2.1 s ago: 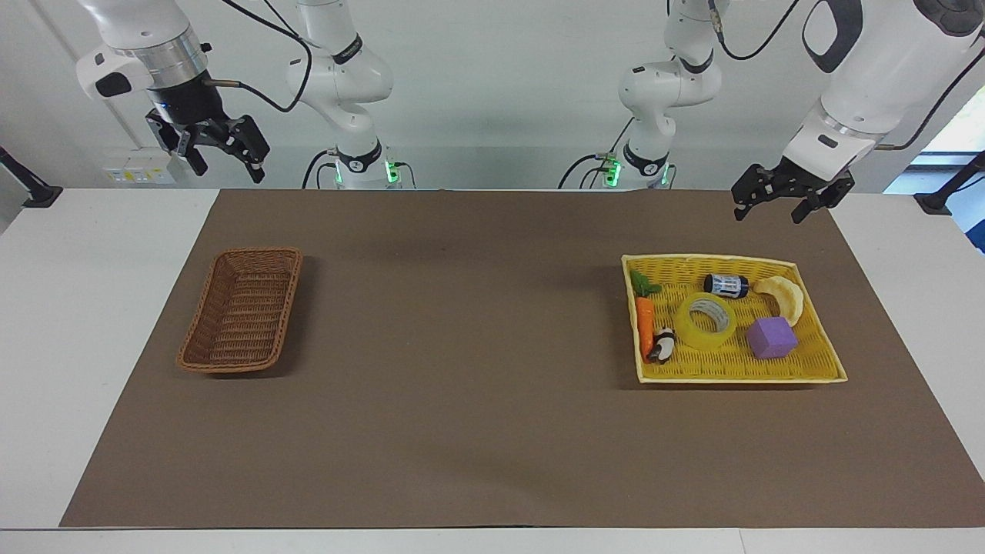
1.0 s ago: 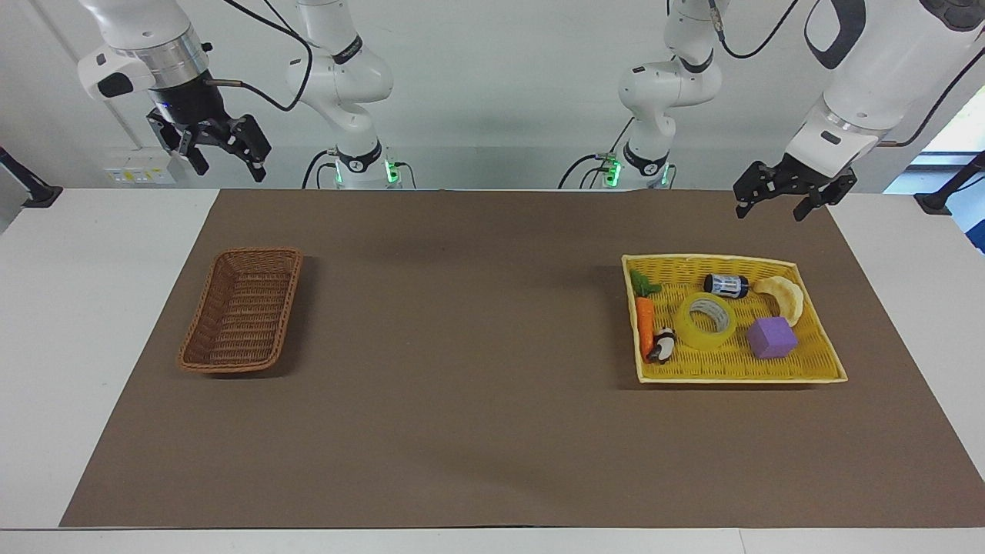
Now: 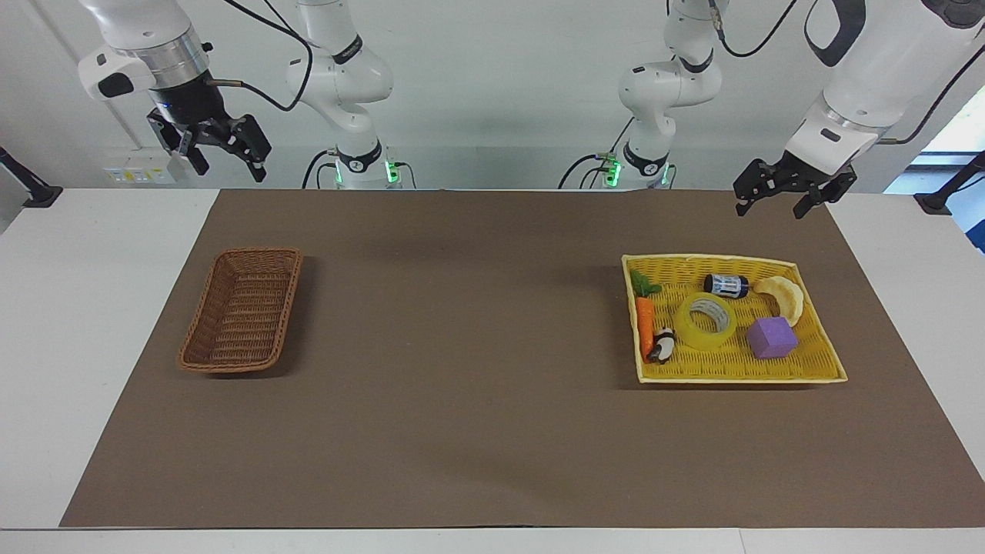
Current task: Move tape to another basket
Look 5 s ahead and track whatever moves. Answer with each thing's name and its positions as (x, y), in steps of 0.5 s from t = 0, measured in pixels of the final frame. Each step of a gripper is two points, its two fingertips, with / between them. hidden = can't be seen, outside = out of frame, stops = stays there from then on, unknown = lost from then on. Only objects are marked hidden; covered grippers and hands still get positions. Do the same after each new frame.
robot's left gripper: (741, 212)/(794, 214) (738, 212)/(791, 214) (729, 222)/(780, 223) (734, 245)/(784, 252) (736, 264)/(783, 275) (731, 293)/(775, 303) (728, 318)/(771, 325) (724, 321)/(767, 328) (719, 322)/(762, 325) (710, 319)/(748, 317) (708, 316)/(740, 314)

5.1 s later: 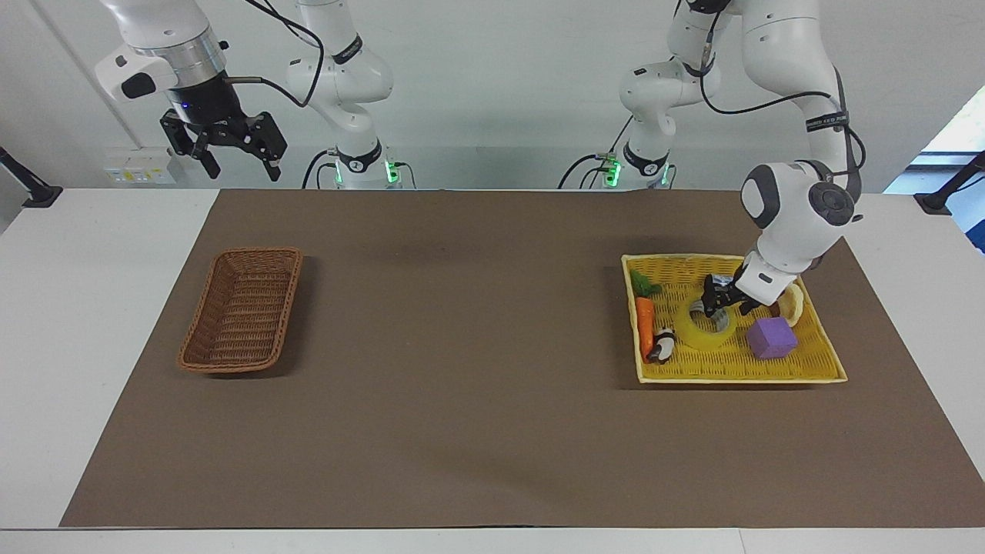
yellow tape roll: (705, 322) (705, 322) (701, 315) (725, 300) (728, 273) (669, 272) (598, 259) (538, 245) (525, 247) (507, 247) (491, 237)
robot's left gripper: (707, 316)/(739, 314) (715, 317)/(724, 316) (725, 314)/(734, 314) (749, 291)/(760, 290) (732, 273)/(742, 271) (659, 269)/(669, 266) (591, 258)/(601, 256) (546, 246)/(556, 244) (527, 254)/(537, 253) (512, 246)/(522, 245) (506, 238)/(516, 237)
robot's right gripper: (220, 174)/(275, 176) (241, 175)/(297, 174) (254, 177)/(310, 175) (260, 182)/(316, 179) (305, 196)/(358, 188) (360, 213)/(411, 203) (390, 224)/(438, 212) (426, 229)/(472, 216) (440, 230)/(483, 213) (437, 241)/(478, 221) (442, 240)/(483, 219)

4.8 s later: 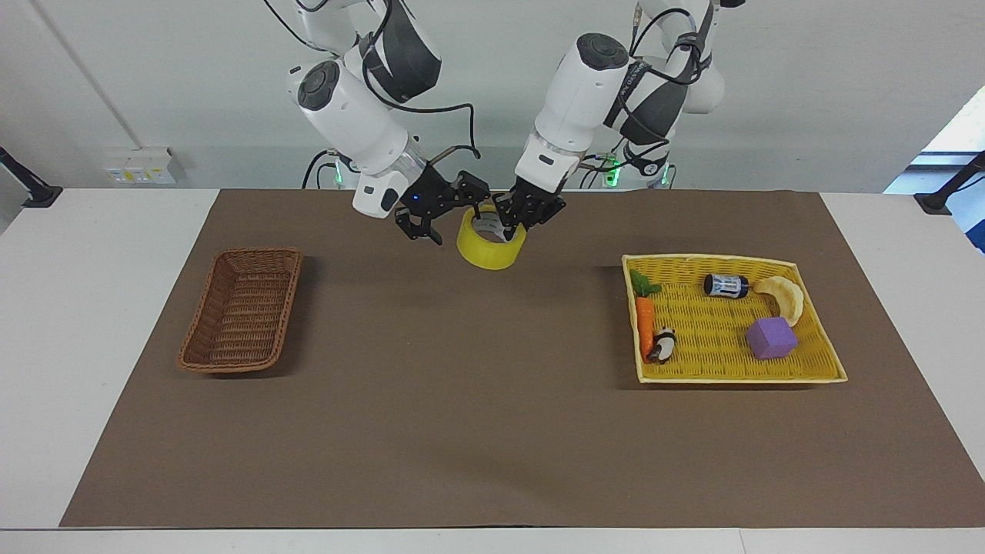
yellow tape roll: (491, 237) (491, 235) (491, 235) (488, 234) (482, 233) (464, 230) (437, 229) (278, 258) (240, 285) (240, 294) (242, 300)
robot's left gripper: (506, 239)/(516, 238) (506, 237)/(516, 236) (505, 237)/(515, 236) (502, 234)/(512, 234) (497, 232)/(514, 232) (489, 222)/(532, 221) (531, 228)/(575, 226) (612, 246)/(657, 246) (700, 259)/(747, 259) (732, 228)/(784, 230) (739, 213)/(792, 215)
robot's right gripper: (442, 240)/(482, 219) (440, 241)/(479, 220) (442, 241)/(481, 219) (446, 242)/(486, 221) (462, 240)/(475, 233) (458, 239)/(459, 239) (360, 247)/(360, 247) (260, 266)/(261, 266) (228, 291)/(229, 291) (229, 300)/(229, 300) (223, 304)/(241, 302)

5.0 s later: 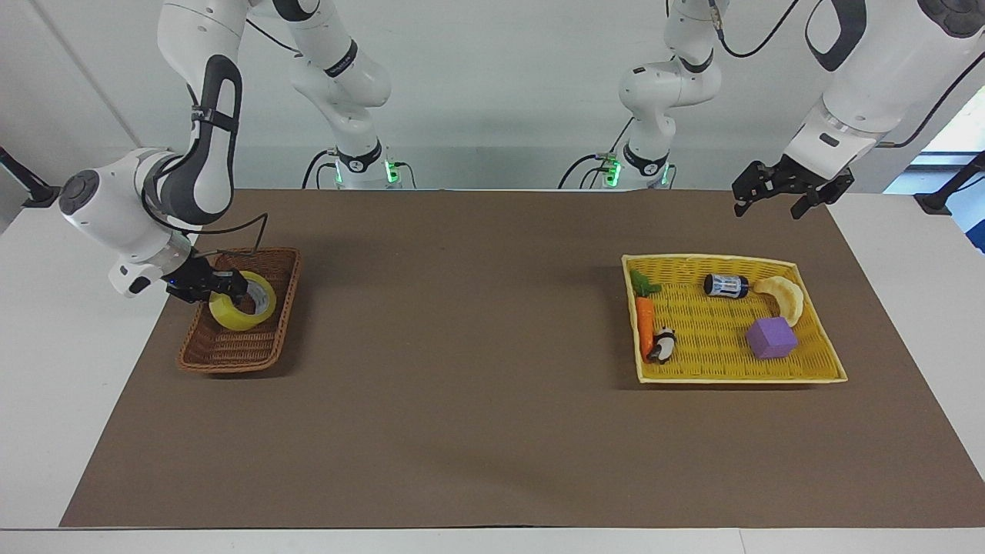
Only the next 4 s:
robot's left gripper: (739, 213)/(792, 214) (751, 184)/(808, 186) (751, 184)/(807, 185) (755, 183)/(810, 184) (759, 183)/(815, 184) (768, 183)/(823, 183) stops
robot's right gripper: (224, 304)/(240, 302) (201, 304)/(242, 297) (222, 283)/(266, 280) (253, 249)/(302, 251) (259, 196)/(313, 201) (235, 188)/(290, 191) (227, 191)/(283, 191) (225, 190)/(281, 191) (222, 184)/(279, 184)

